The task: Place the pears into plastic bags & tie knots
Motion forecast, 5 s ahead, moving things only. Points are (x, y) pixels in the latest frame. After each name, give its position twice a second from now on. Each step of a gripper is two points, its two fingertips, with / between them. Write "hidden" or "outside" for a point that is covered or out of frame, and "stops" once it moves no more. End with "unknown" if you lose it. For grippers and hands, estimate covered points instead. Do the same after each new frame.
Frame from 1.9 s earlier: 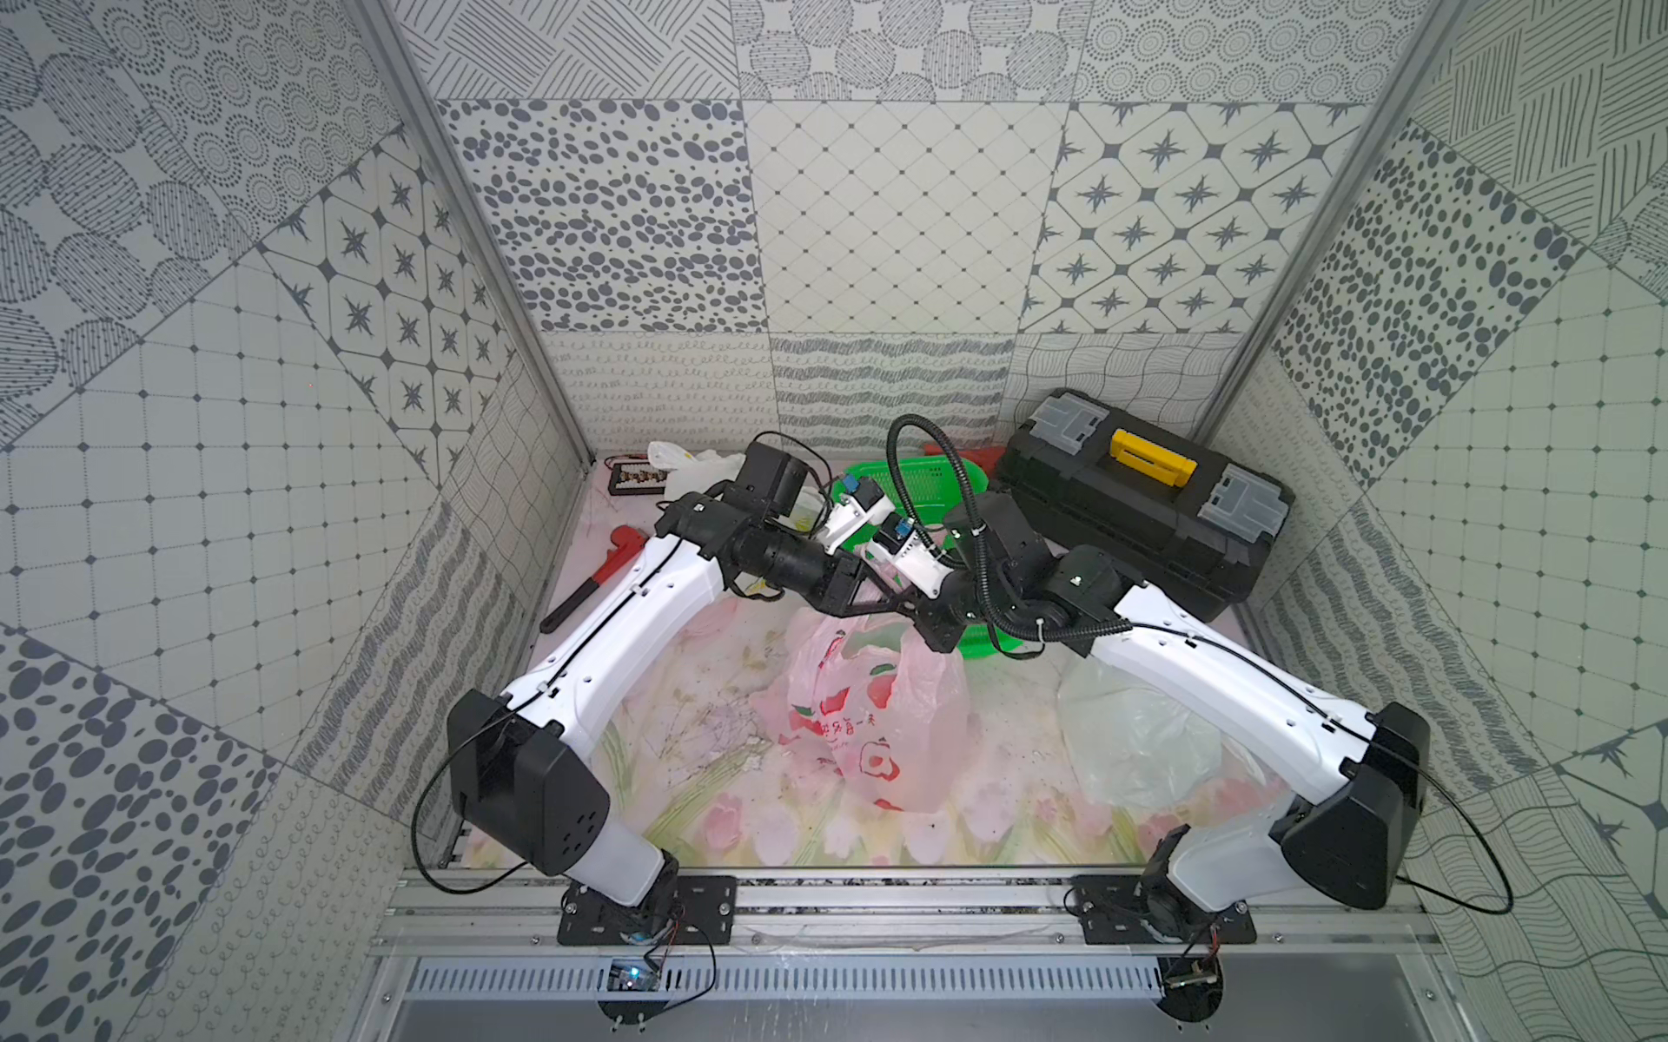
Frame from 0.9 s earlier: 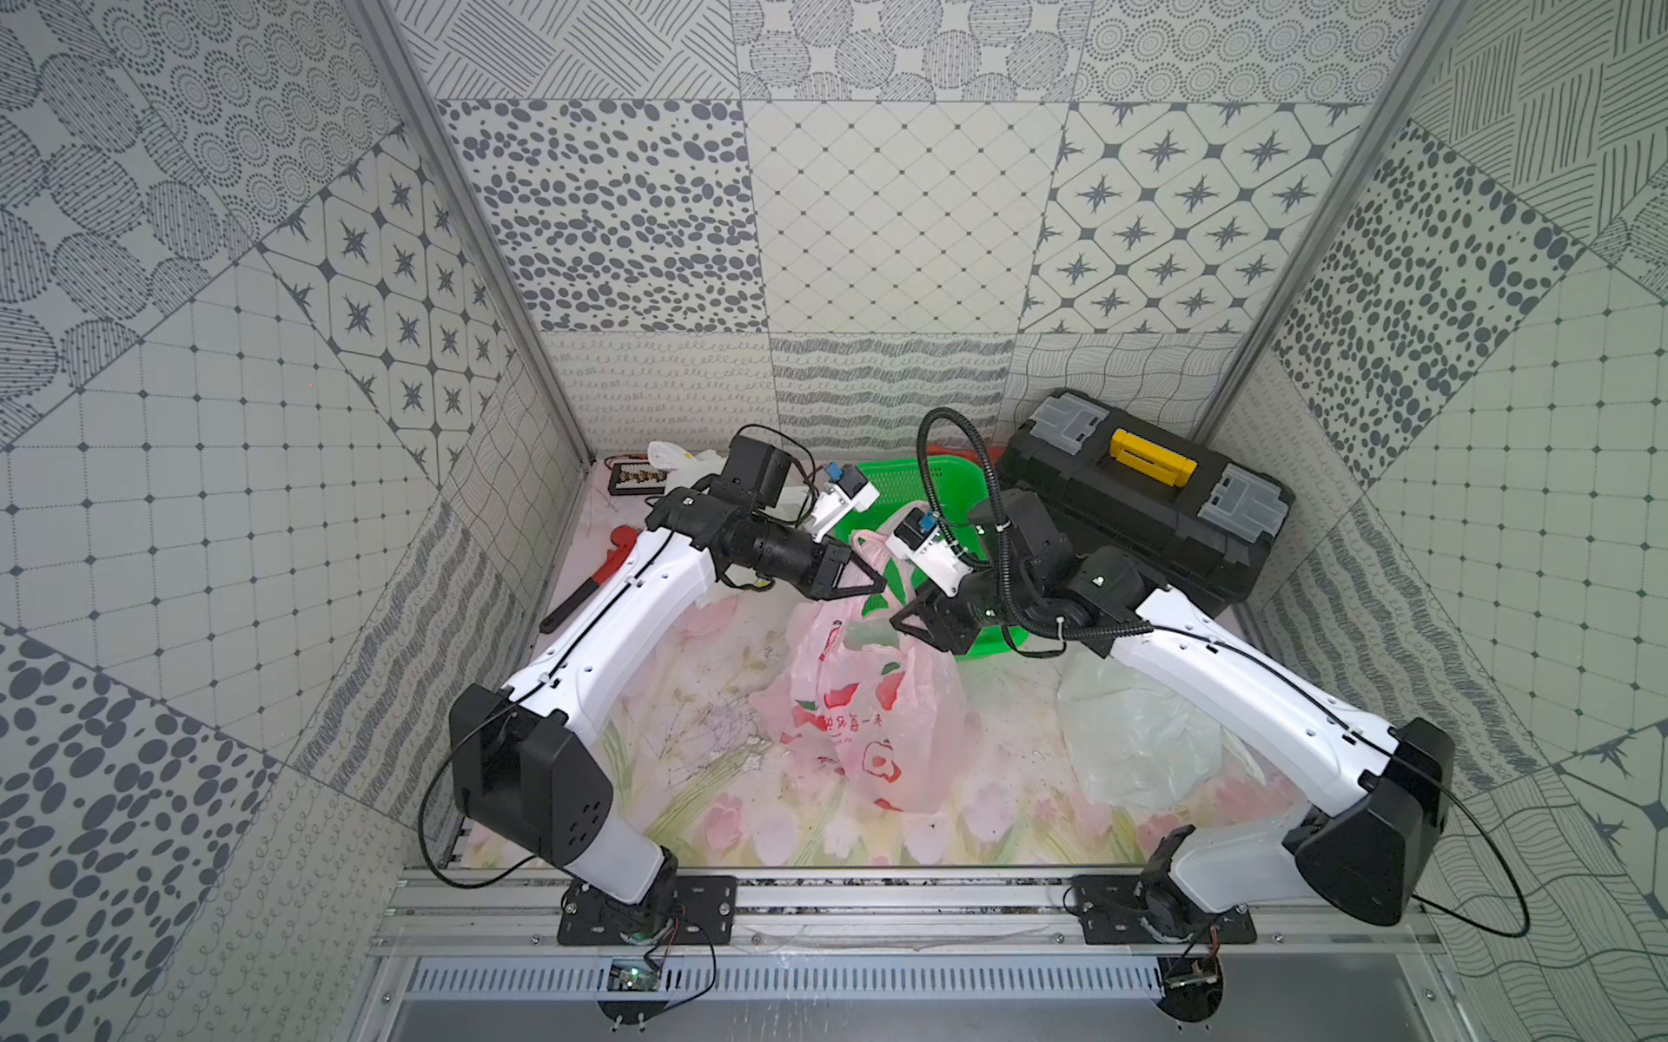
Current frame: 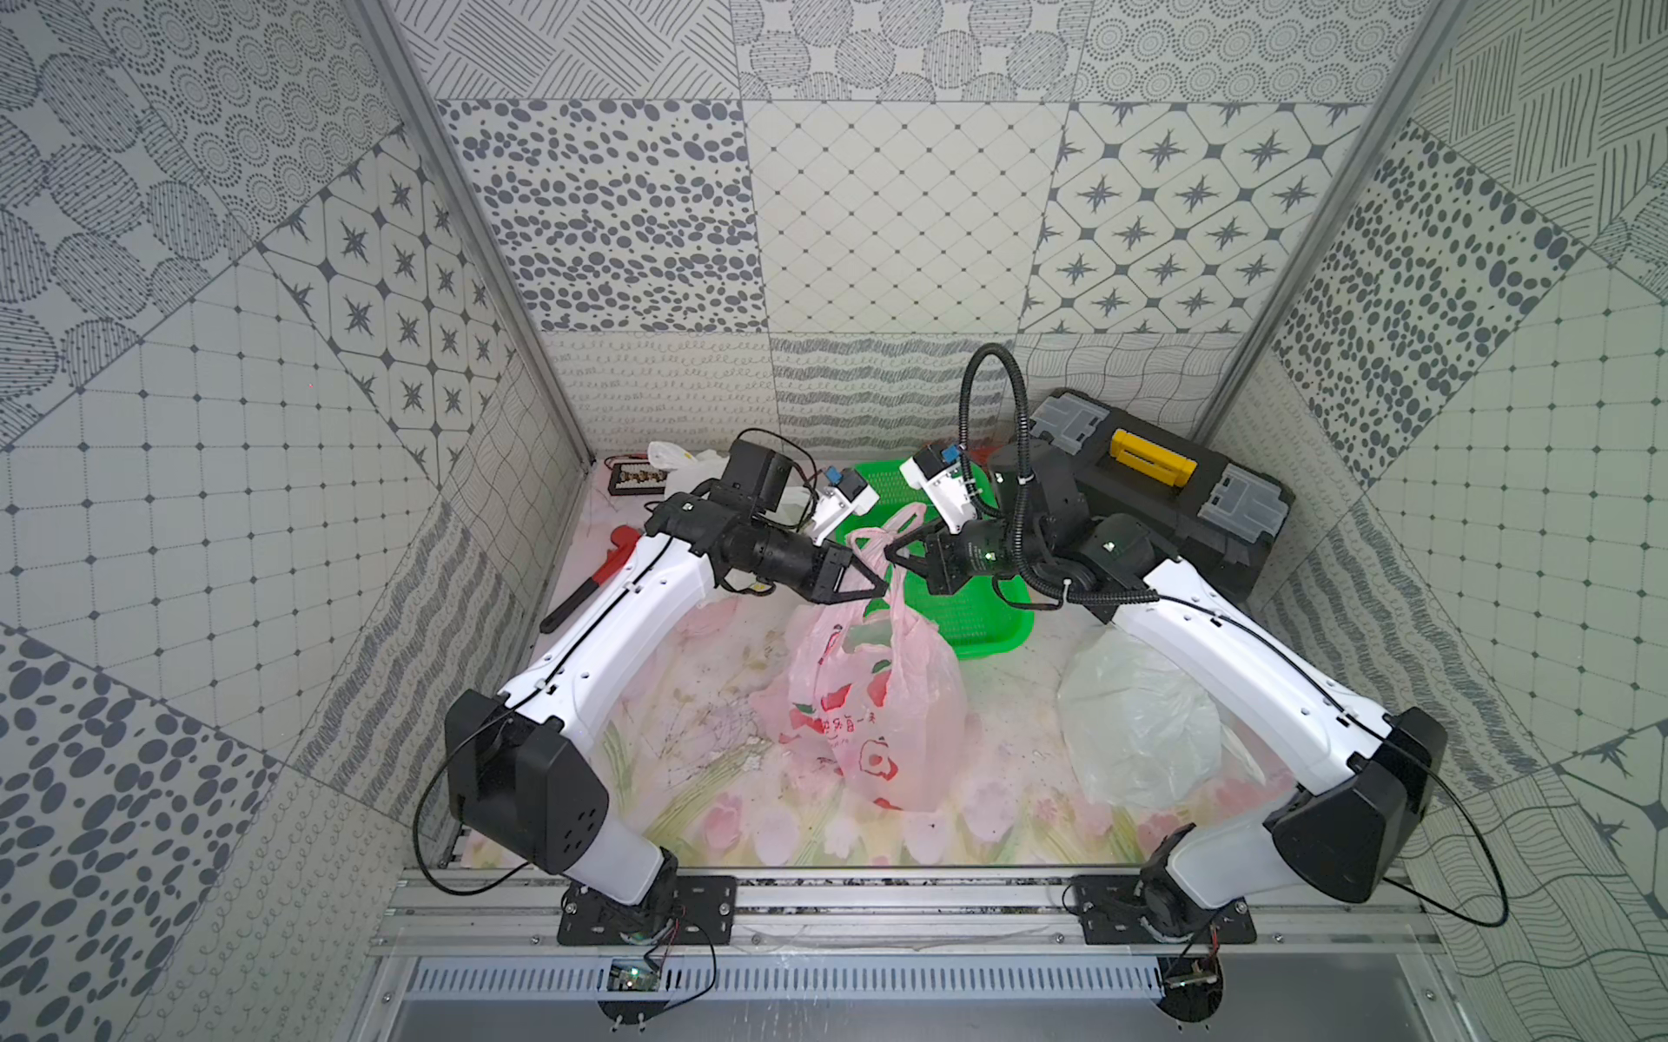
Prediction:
robot's left gripper: (885, 591)/(886, 592) (887, 593)/(896, 600) (881, 591)/(881, 591) (885, 592)/(886, 592) (869, 577)/(869, 577) (861, 583)/(862, 584) (848, 591)/(861, 597) stops
robot's right gripper: (885, 554)/(886, 553) (863, 554)/(864, 554) (923, 514)/(942, 518) (884, 498)/(893, 505) (897, 537)/(898, 537) (824, 614)/(825, 613) (836, 613)/(837, 613) (832, 619)/(833, 619) (821, 625)/(825, 623) (874, 602)/(900, 578) (840, 625)/(862, 604)

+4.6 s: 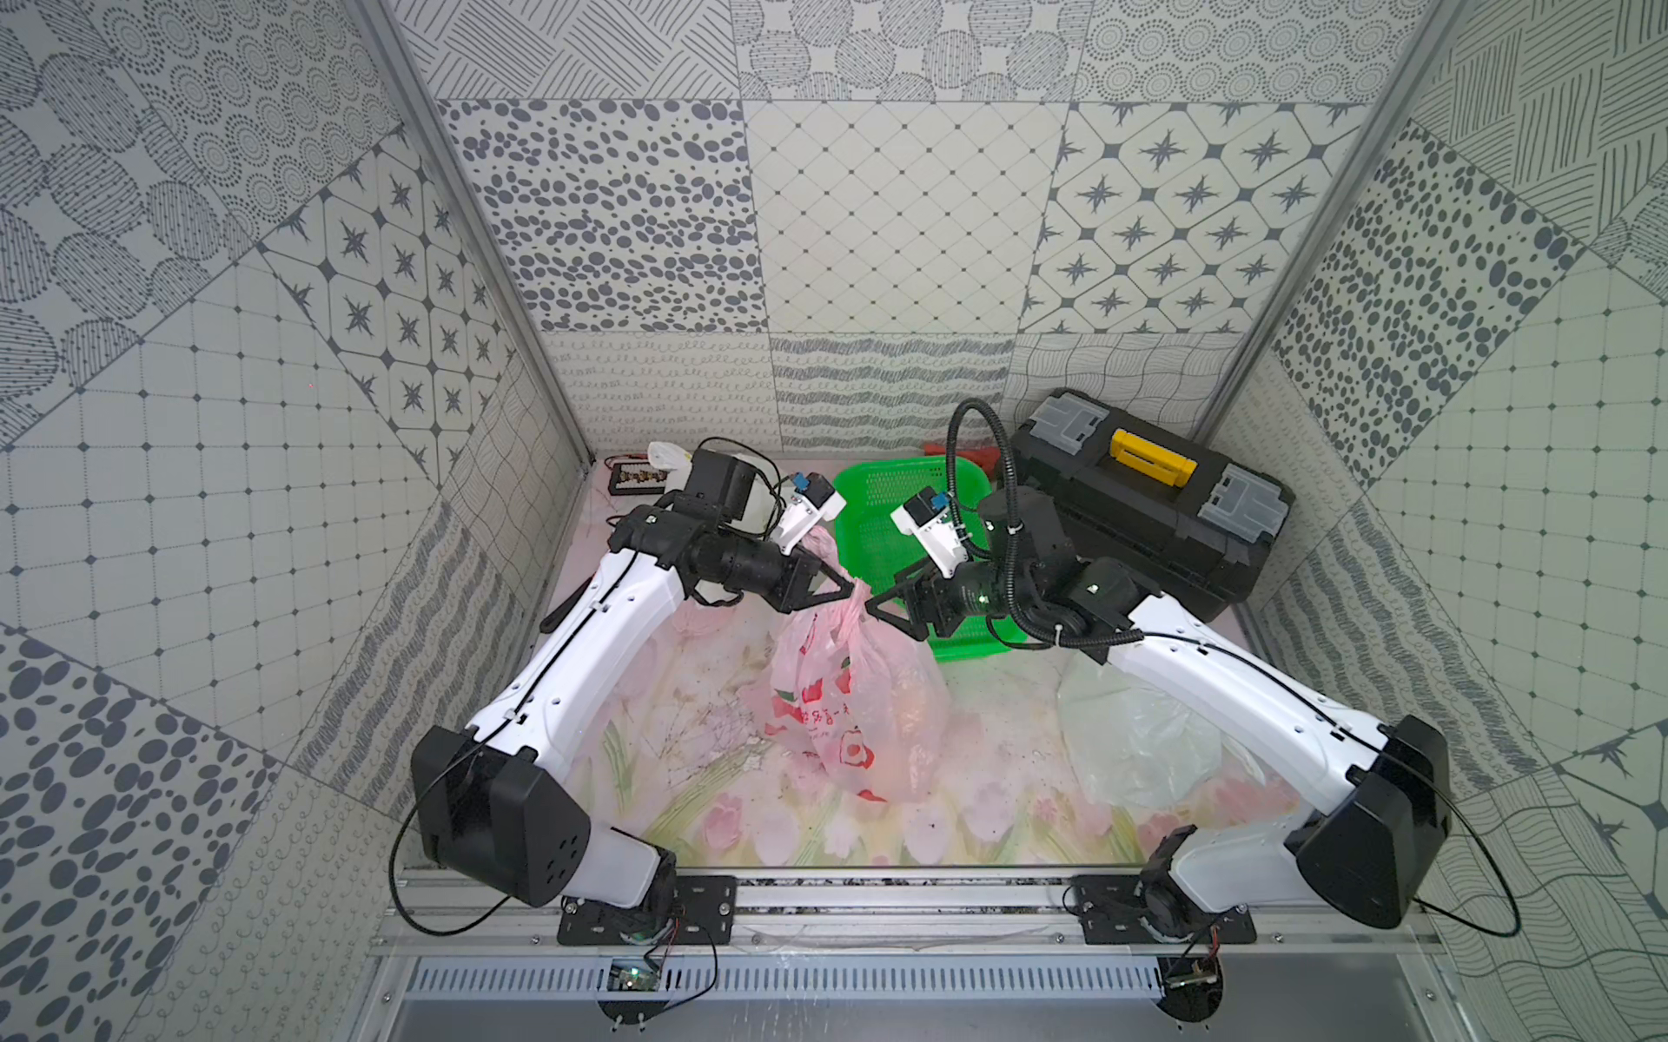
pink plastic bag: (858, 688) (858, 690) (844, 685) (826, 674) (810, 661) (811, 647) (821, 669) (878, 685) stops
robot's left gripper: (850, 592)/(850, 592) (850, 590)/(850, 591) (843, 588)/(852, 595) (839, 616)/(855, 632) (813, 596)/(832, 624) (791, 543)/(819, 560) (779, 514)/(808, 531) (848, 573)/(870, 586) (880, 621)/(894, 630) (898, 634)/(914, 646) (865, 626)/(884, 639)
robot's right gripper: (867, 608)/(894, 582) (837, 624)/(857, 605) (844, 602)/(845, 601) (842, 575)/(843, 575) (834, 570)/(834, 569) (827, 565)/(828, 564) (834, 608)/(834, 606) (887, 606)/(888, 604) (882, 571)/(883, 570) (875, 551)/(876, 551) (884, 562)/(884, 561)

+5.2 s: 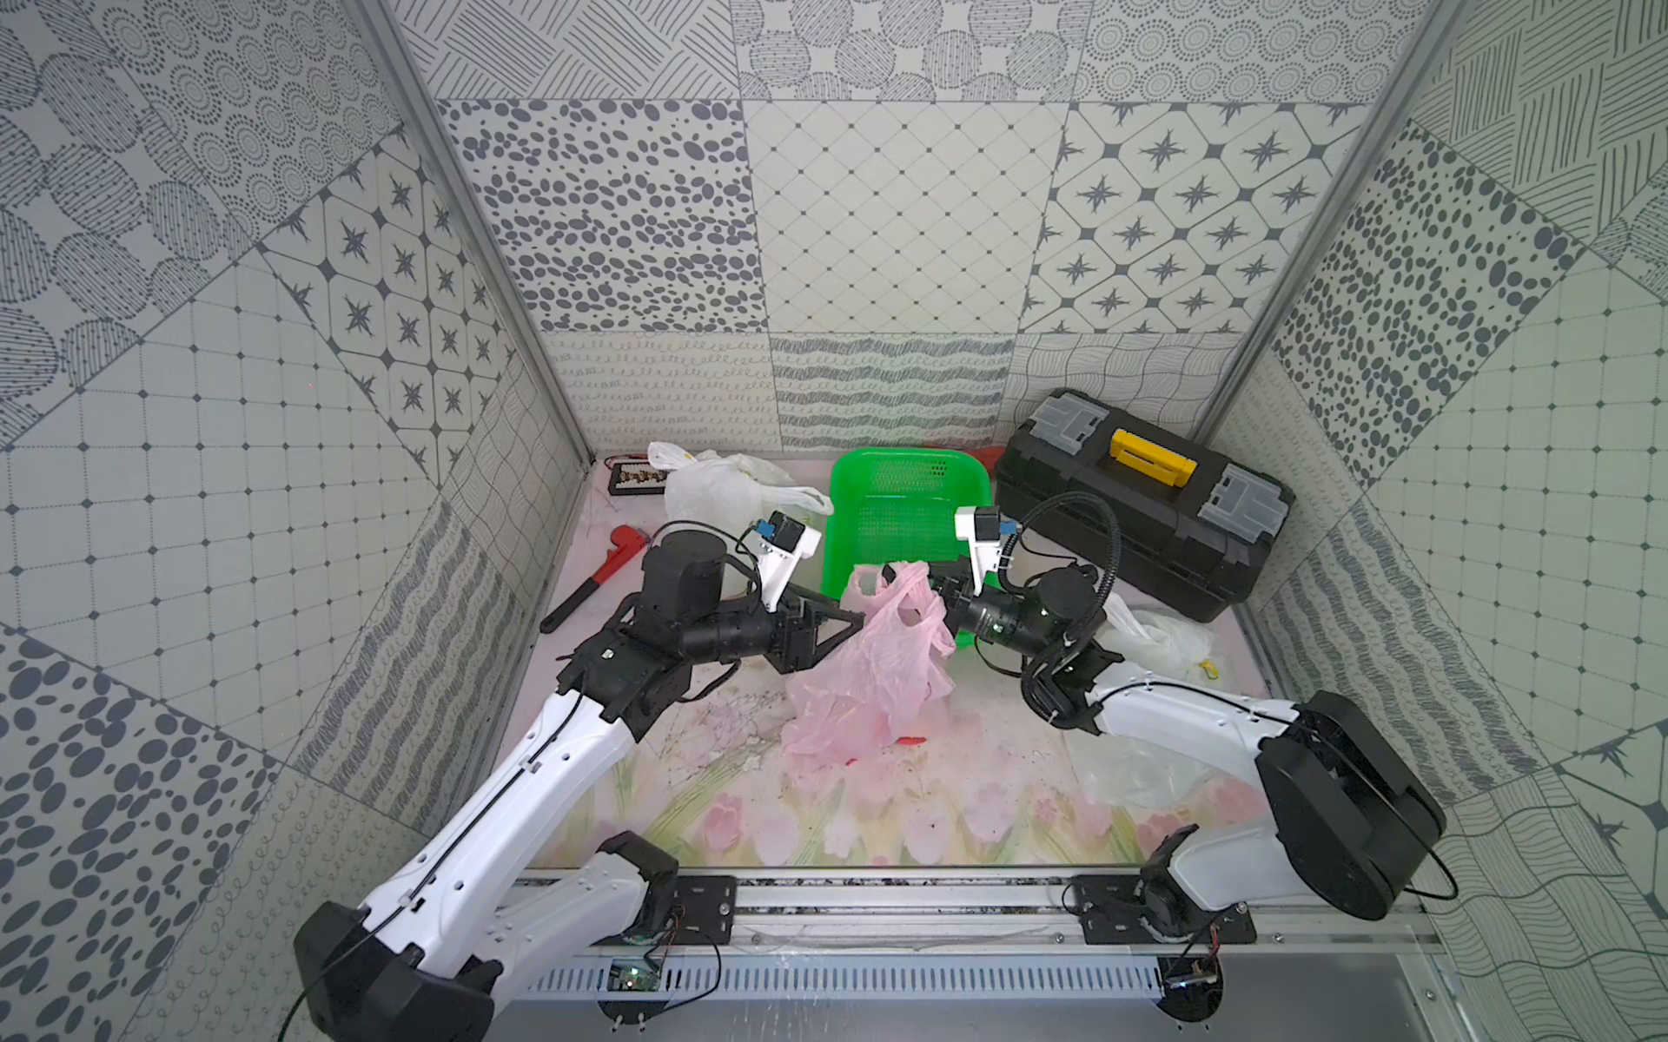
pink plastic bag: (871, 677) (858, 669) (871, 680) (847, 667) (844, 670) (844, 670) (842, 669) (833, 667) (823, 663) (813, 660) (808, 660)
robot's left gripper: (840, 606)/(861, 622) (879, 610)/(890, 617) (884, 621)/(901, 633) (837, 591)/(849, 600) (867, 606)/(867, 606) (856, 592)/(874, 602) (842, 575)/(862, 588) (854, 592)/(867, 600) (849, 588)/(849, 588) (822, 584)/(822, 584) (823, 593)/(823, 593)
robot's right gripper: (884, 569)/(884, 569) (878, 572)/(879, 572) (869, 565)/(869, 565) (864, 569)/(865, 568) (859, 572)/(860, 572) (859, 572)/(859, 572) (857, 574)/(857, 574) (856, 575)/(856, 575) (857, 578)/(862, 571) (890, 603)/(904, 600) (838, 635)/(856, 635)

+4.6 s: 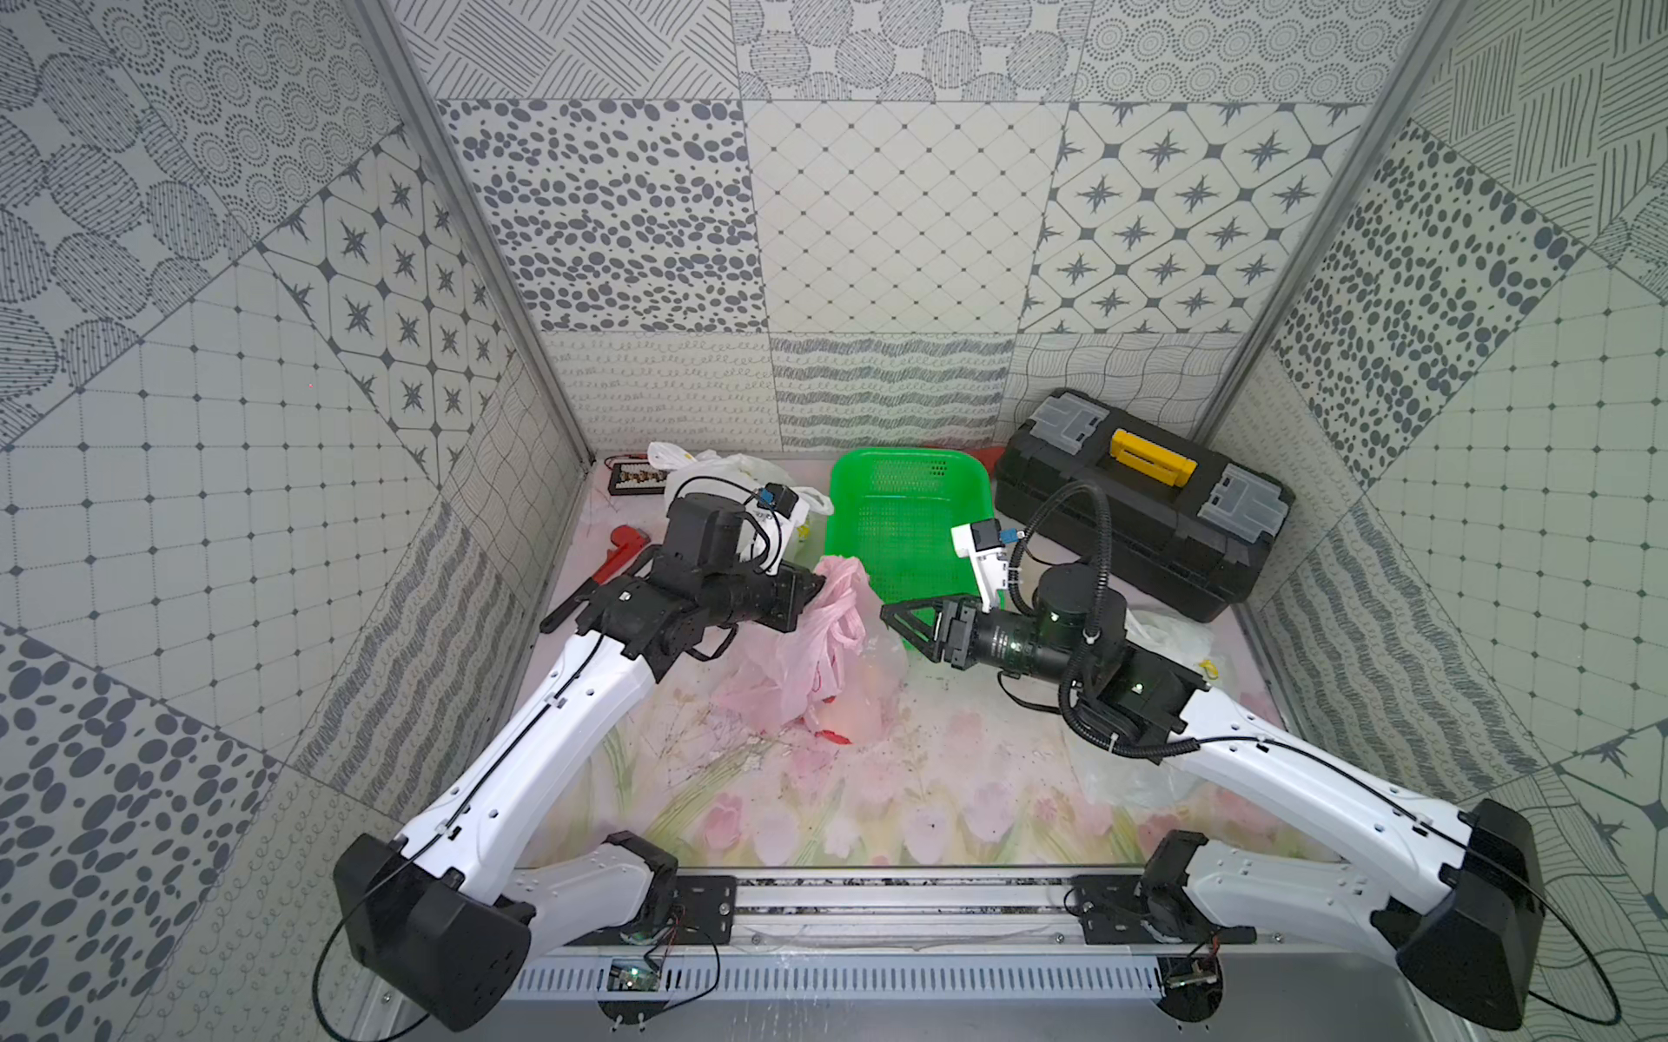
pink plastic bag: (810, 659) (807, 661) (812, 667) (817, 678) (815, 684) (813, 685) (813, 685) (812, 690) (811, 695) (779, 693) (683, 682)
robot's left gripper: (822, 584)/(822, 585) (822, 593)/(823, 593) (778, 584)/(778, 584) (734, 612)/(735, 612) (718, 620)/(719, 620) (712, 647)/(712, 646) (683, 620)/(709, 610) (788, 604)/(836, 628) (829, 649)/(871, 691) (796, 666)/(796, 666) (666, 642)/(692, 644)
robot's right gripper: (880, 613)/(895, 611) (835, 639)/(849, 640) (912, 665)/(913, 665) (944, 674)/(945, 674) (945, 680)/(946, 680) (952, 684)/(953, 684) (960, 664)/(982, 668) (973, 630)/(999, 637) (967, 628)/(992, 637) (973, 603)/(997, 613) (980, 563)/(1005, 575)

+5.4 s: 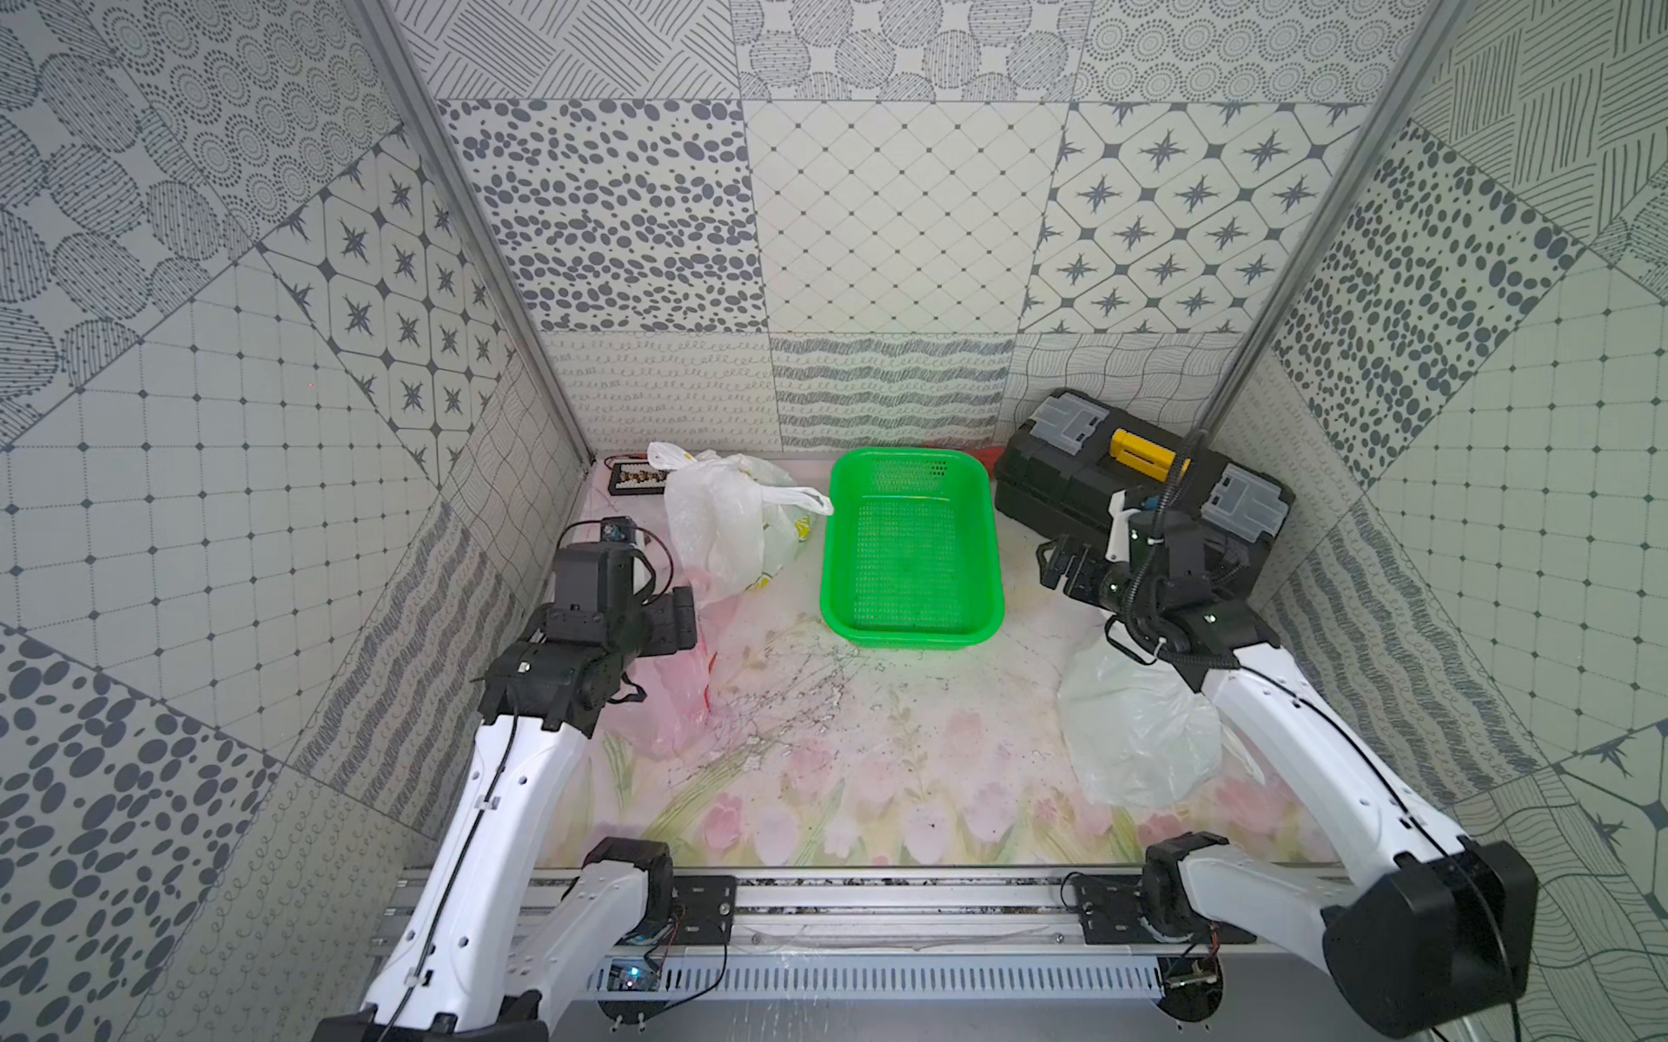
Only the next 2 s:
robot's left gripper: (615, 609)/(686, 604) (588, 640)/(658, 625) (612, 619)/(674, 601) (634, 598)/(696, 587) unknown
robot's right gripper: (1039, 551)/(1096, 570) (1082, 598)/(1146, 609) (1087, 594)/(1148, 605) (1080, 586)/(1140, 594) unknown

